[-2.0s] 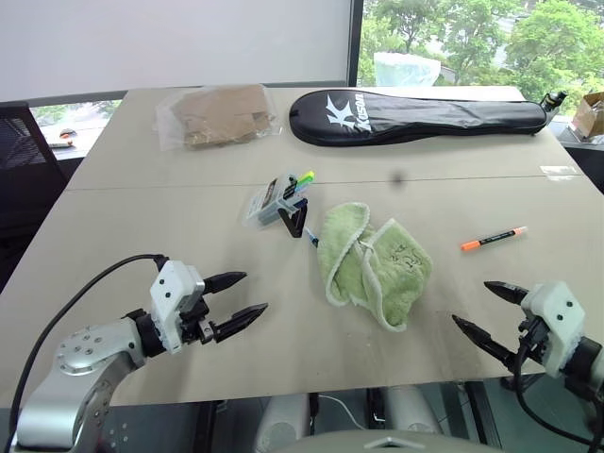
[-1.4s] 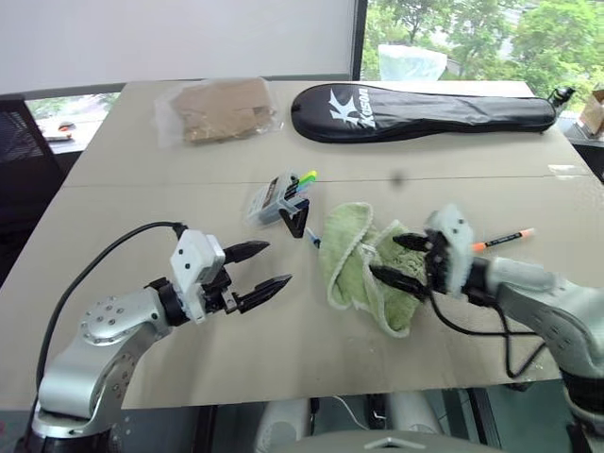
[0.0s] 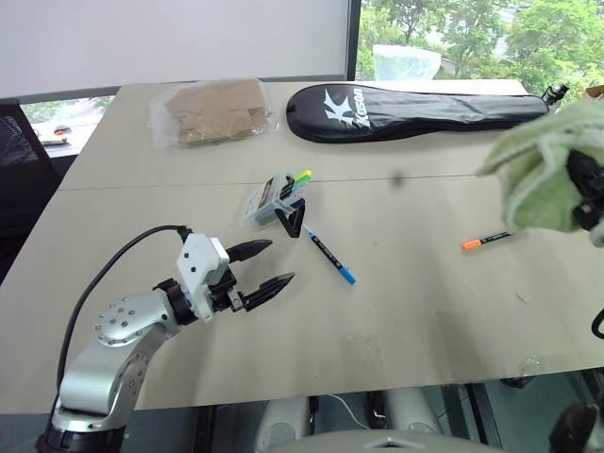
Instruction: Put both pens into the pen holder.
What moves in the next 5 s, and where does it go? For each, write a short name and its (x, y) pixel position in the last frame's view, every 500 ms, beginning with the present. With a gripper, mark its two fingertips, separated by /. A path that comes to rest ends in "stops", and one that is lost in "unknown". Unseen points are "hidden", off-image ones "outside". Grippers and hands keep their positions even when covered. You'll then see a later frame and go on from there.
green towel: (551, 168) (568, 231) (563, 260) (524, 257) (531, 258) (557, 254) (583, 249) (586, 253) (586, 257) stops
left gripper: (274, 242)/(295, 274) (279, 242)/(300, 274) (282, 239)/(304, 273) (283, 238)/(304, 272) (282, 243)/(304, 278) (294, 239)/(317, 278) (306, 235)/(330, 278) (306, 244)/(332, 290) (311, 245)/(338, 293) (313, 250)/(341, 301) (313, 248)/(344, 295)
right gripper: (571, 153)/(567, 164) (575, 210)/(570, 222) (581, 224)/(572, 233) (533, 207)/(510, 214) (541, 226)/(509, 242) (569, 237)/(548, 252) (597, 247)/(586, 261) (578, 240)/(567, 256) (541, 230)/(525, 249) (508, 224)/(490, 243) (488, 231)/(476, 233)

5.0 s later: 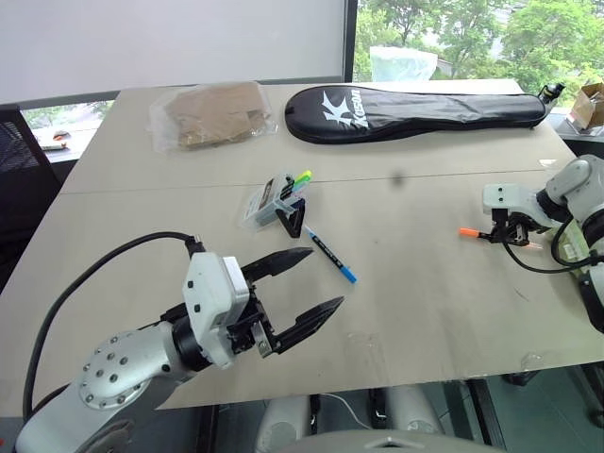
black pen with orange cap: (500, 239) (444, 206) (379, 219) (360, 250) (345, 262) (330, 265) (325, 242) (314, 212) hidden (290, 134) (289, 156)
left gripper: (313, 249)/(344, 297) (305, 225)/(339, 259) (319, 208)/(341, 210) (307, 238)/(319, 248) (312, 246)/(323, 260) (324, 240)/(335, 255) (323, 224)/(331, 227) (313, 194)/(320, 197) outside (301, 120)/(308, 126) (304, 139)/(310, 150)
right gripper: (491, 233)/(478, 235) (443, 201)/(438, 208) (378, 213)/(372, 219) (360, 244)/(352, 251) (344, 253)/(337, 262) (330, 255)/(324, 265) (341, 245)/(330, 261) (360, 218)/(341, 246) (373, 197)/(350, 225) (382, 198)/(355, 223) (383, 192)/(356, 225)

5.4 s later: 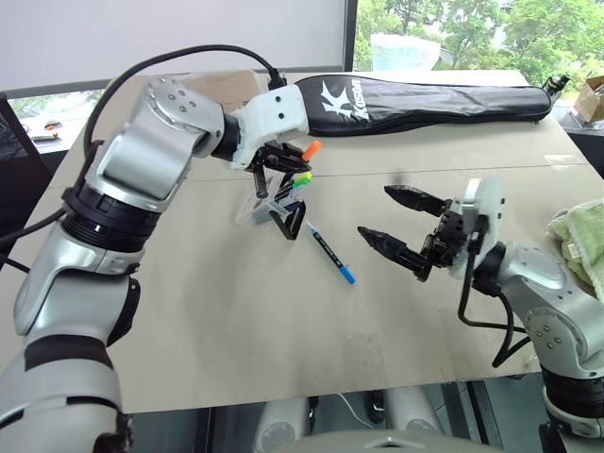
black pen with orange cap: (288, 174) (287, 180) (286, 187) (285, 194) (283, 196) (280, 197) hidden hidden hidden (276, 197) (276, 197)
black pen with blue cap: (330, 255) (331, 253) (333, 252) (334, 250) (342, 237) (345, 215) (341, 210) (333, 208) (322, 198) (290, 171) (267, 143)
left gripper: (307, 155)/(312, 168) (295, 177)/(304, 198) (281, 205)/(293, 234) (266, 232)/(282, 270) (298, 224)/(311, 250) (334, 205)/(344, 215) (336, 196)/(345, 199) (334, 184)/(342, 187) (328, 165)/(335, 169) (302, 143)/(308, 150) (279, 115)/(284, 121)
right gripper: (384, 188)/(358, 227) (375, 206)/(354, 238) (361, 230)/(346, 251) (347, 255)/(339, 265) (358, 245)/(352, 253) (362, 232)/(355, 240) (363, 227)/(355, 238) (364, 225)/(354, 241) (374, 220)/(357, 244) (403, 218)/(382, 257) (409, 225)/(387, 266)

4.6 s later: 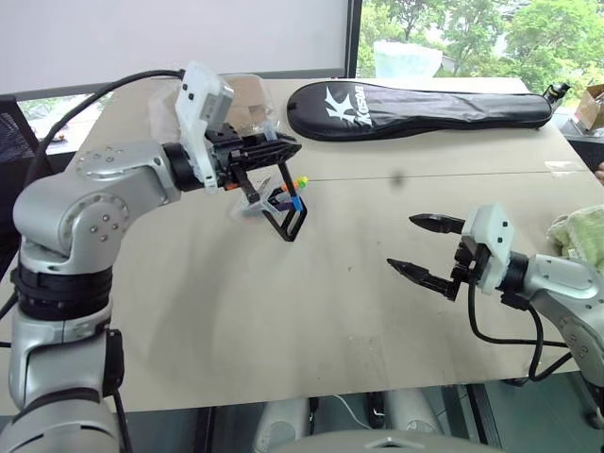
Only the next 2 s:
black pen with blue cap: (284, 166) (263, 138) (286, 176) (272, 196) (272, 196)
left gripper: (296, 139)/(302, 146) (275, 109)/(279, 114) (313, 149)/(317, 160) (304, 109)/(330, 146) (272, 176)/(307, 201)
right gripper: (409, 218)/(387, 260) (410, 226)/(387, 267) (408, 224)/(384, 263) (407, 221)/(382, 260) (428, 220)/(395, 247)

